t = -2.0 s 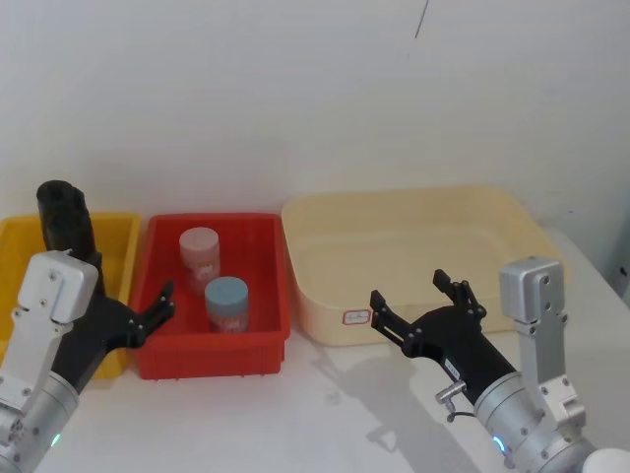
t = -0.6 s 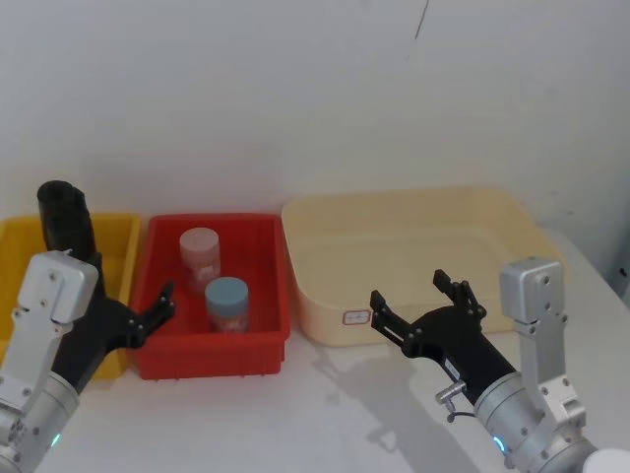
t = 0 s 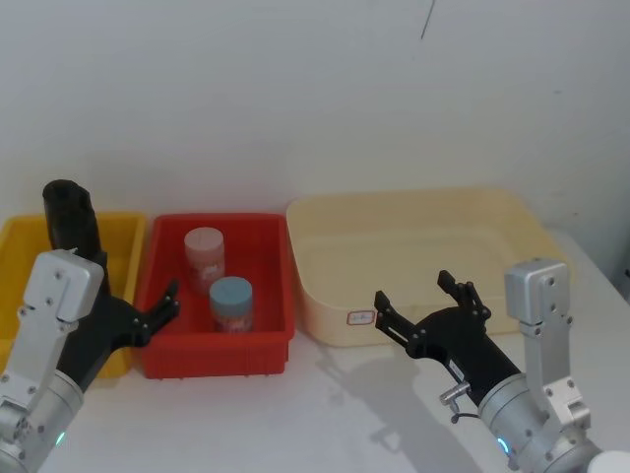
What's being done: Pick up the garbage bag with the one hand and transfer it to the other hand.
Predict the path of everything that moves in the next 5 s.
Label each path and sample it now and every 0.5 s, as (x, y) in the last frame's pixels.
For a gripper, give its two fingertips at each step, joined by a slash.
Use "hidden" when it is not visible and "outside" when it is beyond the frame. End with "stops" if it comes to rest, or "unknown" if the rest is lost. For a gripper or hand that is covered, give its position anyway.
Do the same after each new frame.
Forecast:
black garbage bag roll: (76, 257) (76, 257) (76, 257) (76, 257) (76, 257) (76, 257) (76, 257) (76, 257) (76, 257) (77, 255) (88, 227)
robot's left gripper: (108, 253)/(175, 282) (107, 253)/(175, 281) (67, 256)/(139, 277) (24, 245)/(98, 259) (23, 239)/(95, 250) (28, 237)/(97, 247) (47, 236)/(111, 249) (59, 244)/(120, 259) (73, 249)/(111, 258) (79, 250)/(107, 257) (87, 201)/(113, 209)

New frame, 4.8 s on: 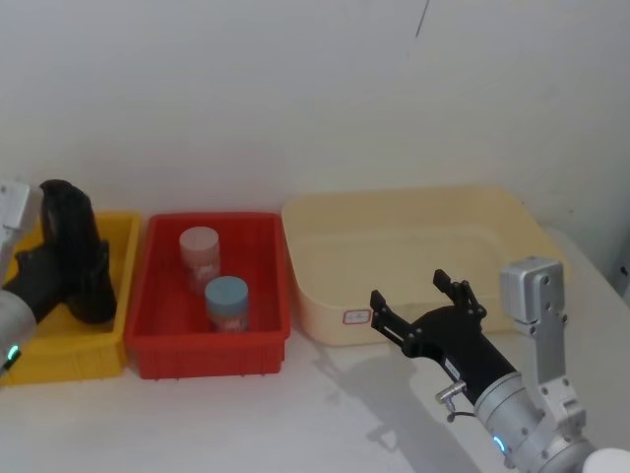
black garbage bag roll: (79, 251) (102, 191) (145, 155) (210, 156) (249, 160) (267, 166) (284, 172) (297, 180) (303, 191) (307, 196) (310, 196)
robot's left gripper: (85, 233)/(111, 240) (94, 157)/(121, 167) (150, 128)/(175, 138) (222, 134)/(243, 141) (257, 136)/(277, 142) (276, 145)/(295, 150) (293, 152)/(312, 157) (308, 158)/(326, 163) (319, 171)/(337, 178) (324, 177)/(341, 185) (325, 179)/(342, 187)
robot's right gripper: (374, 290)/(435, 269) (374, 290)/(435, 269) (367, 273)/(427, 251) (338, 244)/(394, 217) (312, 248)/(365, 220) (297, 244)/(350, 215) (276, 239)/(328, 212) (268, 231)/(320, 207) (269, 225)/(320, 202) (276, 220)/(310, 205) (279, 218)/(308, 205)

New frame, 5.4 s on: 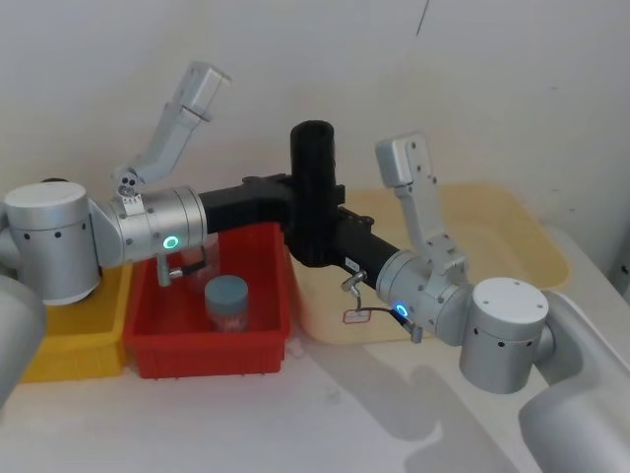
black garbage bag roll: (314, 193) (336, 177) (354, 208) (373, 239) (372, 247) (372, 255) stops
robot's left gripper: (321, 178)/(349, 191) (298, 167)/(340, 187) (246, 146)/(293, 166) (178, 144)/(233, 159) (124, 158)/(183, 167) (106, 163)/(167, 171) (100, 165)/(161, 172) stops
robot's right gripper: (284, 214)/(313, 202) (306, 195)/(336, 185) (337, 185)/(367, 176) (345, 190)/(382, 179) (341, 192)/(393, 177) (333, 177)/(386, 160) (293, 171)/(345, 144) (239, 229)/(286, 191) (206, 271)/(249, 227) (192, 287)/(233, 240) (191, 293)/(230, 247)

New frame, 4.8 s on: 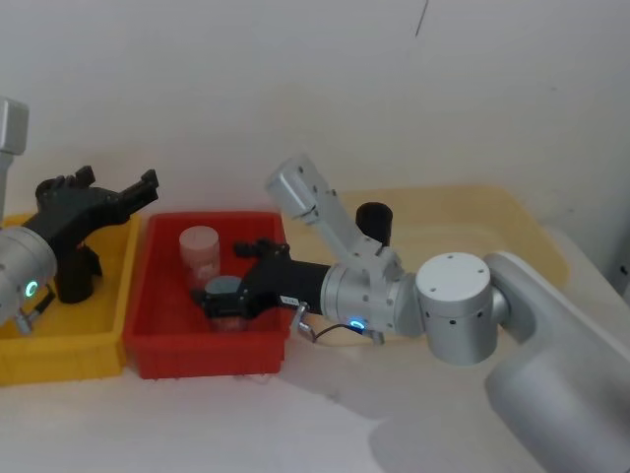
small jar with blue lid: (227, 306) (227, 306) (227, 306) (229, 305) (225, 297) (225, 236) (250, 152) (293, 114) (321, 169) (332, 234) (331, 242)
robot's right gripper: (191, 291)/(230, 244) (193, 296)/(231, 250) (197, 304)/(233, 258) (205, 300)/(230, 268) (204, 295)/(228, 266) (197, 220)/(224, 194) (228, 114)/(259, 92) (278, 86)/(309, 68) (308, 83)/(339, 65) (309, 85)/(357, 59) (286, 123)/(335, 92)

